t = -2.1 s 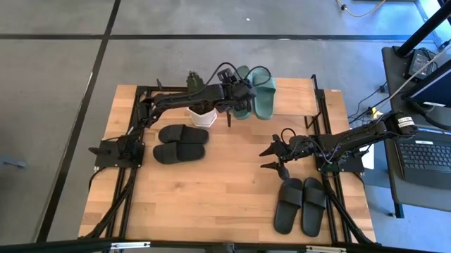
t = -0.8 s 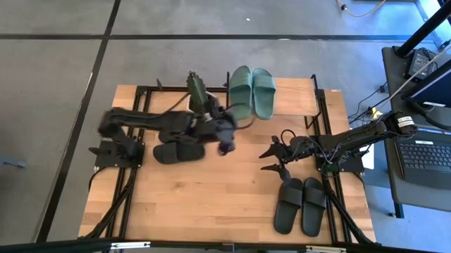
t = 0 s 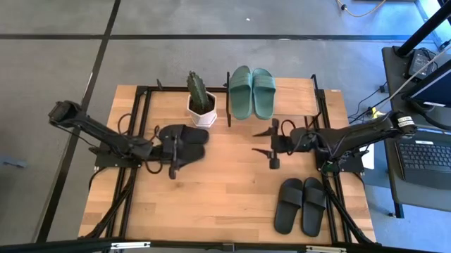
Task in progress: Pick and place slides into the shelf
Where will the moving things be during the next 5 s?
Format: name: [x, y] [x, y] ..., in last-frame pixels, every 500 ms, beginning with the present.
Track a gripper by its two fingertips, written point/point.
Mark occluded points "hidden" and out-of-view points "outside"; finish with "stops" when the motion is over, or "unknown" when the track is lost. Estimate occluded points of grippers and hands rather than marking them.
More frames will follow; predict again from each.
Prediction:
robot's right gripper: [252, 148]/[252, 137] [249, 131]/[249, 120] [242, 125]/[238, 117] [244, 119]/[241, 111] [242, 118]/[241, 115] [241, 118]/[241, 115] [239, 121]/[239, 118] [240, 124]/[239, 117] [242, 123]/[242, 111] [264, 159]/[266, 144] [282, 182]/[286, 168]

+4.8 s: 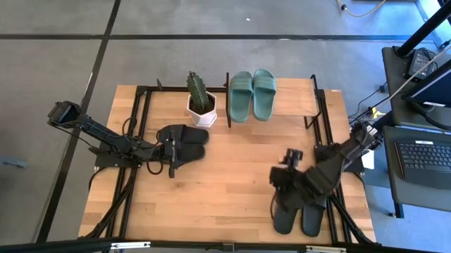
robot's left gripper: [194, 149]/[194, 160] [206, 143]/[206, 154] [230, 129]/[233, 139] [229, 120]/[234, 130] [228, 114]/[234, 123] [229, 113]/[234, 122] [236, 112]/[241, 121] [234, 123]/[238, 132] [233, 150]/[234, 160] [230, 164]/[229, 175] [229, 169]/[228, 180]
robot's right gripper: [277, 178]/[280, 164] [286, 178]/[290, 165] [287, 179]/[291, 166] [288, 180]/[290, 166] [287, 179]/[290, 166] [287, 179]/[290, 166] [287, 180]/[289, 167] [288, 182]/[291, 168] [302, 196]/[305, 182] [313, 214]/[314, 199] [311, 208]/[314, 195]

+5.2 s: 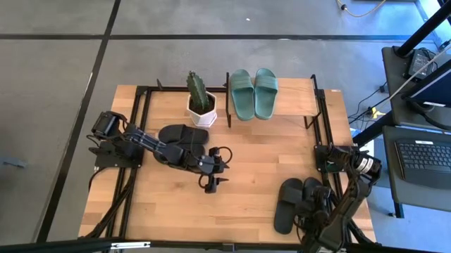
black slide sandal: [313, 207] [313, 207] [313, 207] [313, 207] [311, 208] [298, 213] [275, 199] [271, 176] [268, 153] [281, 145] [283, 140]
black slide sandal: [288, 206] [288, 206] [288, 206] [288, 206] [287, 206] [278, 205] [266, 204] stops
robot's left gripper: [229, 169]/[228, 180] [229, 170]/[228, 181] [229, 170]/[228, 181] [229, 170]/[228, 181] [229, 170]/[228, 181] [228, 170]/[227, 181] [224, 175]/[222, 186] [220, 182]/[218, 193] [218, 187]/[215, 198] [219, 183]/[216, 194] [219, 183]/[216, 194]
robot's right gripper: [311, 203]/[315, 191] [311, 201]/[315, 190] [311, 202]/[314, 190] [312, 199]/[313, 194] [316, 197]/[316, 197] [303, 203]/[303, 203] [272, 184]/[272, 184] [255, 145]/[255, 145] [268, 142]/[268, 141] [283, 135]/[283, 135] [283, 131]/[283, 131]

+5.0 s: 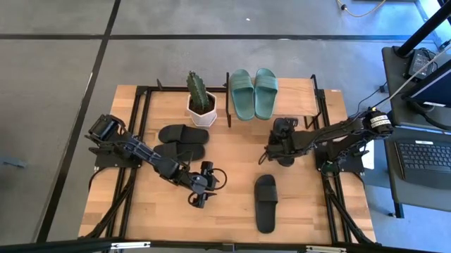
black slide sandal: [283, 140] [287, 133] [291, 129] [294, 128] [295, 128] [295, 128] [295, 128] [295, 128] [294, 128] stops
robot's left gripper: [219, 183]/[216, 194] [219, 182]/[216, 193] [219, 181]/[217, 192] [220, 178]/[218, 189] [218, 175]/[217, 186] stops
robot's right gripper: [283, 131]/[283, 131] [285, 125]/[285, 125] [289, 121]/[289, 121] [291, 121]/[291, 120] [291, 122]/[291, 120] [291, 125]/[291, 120] [290, 128]/[290, 120] [288, 157]/[287, 149] [294, 164]/[294, 156] stops

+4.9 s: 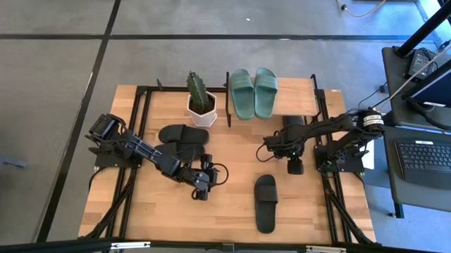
black slide sandal: [293, 126] [293, 118] [293, 115] stops
robot's right gripper: [296, 165]/[295, 157] [294, 156]/[295, 149] [294, 152]/[296, 145] [292, 151]/[294, 144] [300, 153]/[298, 146] [303, 152]/[299, 145] [300, 148]/[296, 141] [301, 146]/[298, 139] [272, 152]/[271, 144] [263, 183]/[262, 172] [263, 209]/[262, 199]

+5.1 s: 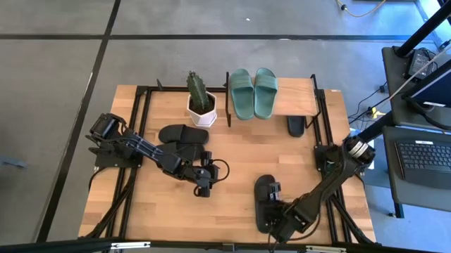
black slide sandal: [266, 204] [266, 202] [266, 201] [266, 200] [266, 200] [265, 189] [265, 174] [267, 160] [274, 147] [276, 136] [277, 131]
robot's right gripper: [263, 208]/[262, 198] [262, 205]/[262, 195] [265, 199]/[266, 190] [269, 202]/[269, 193] [268, 200]/[268, 190] [267, 195]/[267, 190] [270, 180]/[270, 180] [268, 149]/[268, 149] [276, 138]/[276, 138] [277, 130]/[277, 130] [278, 125]/[278, 125]

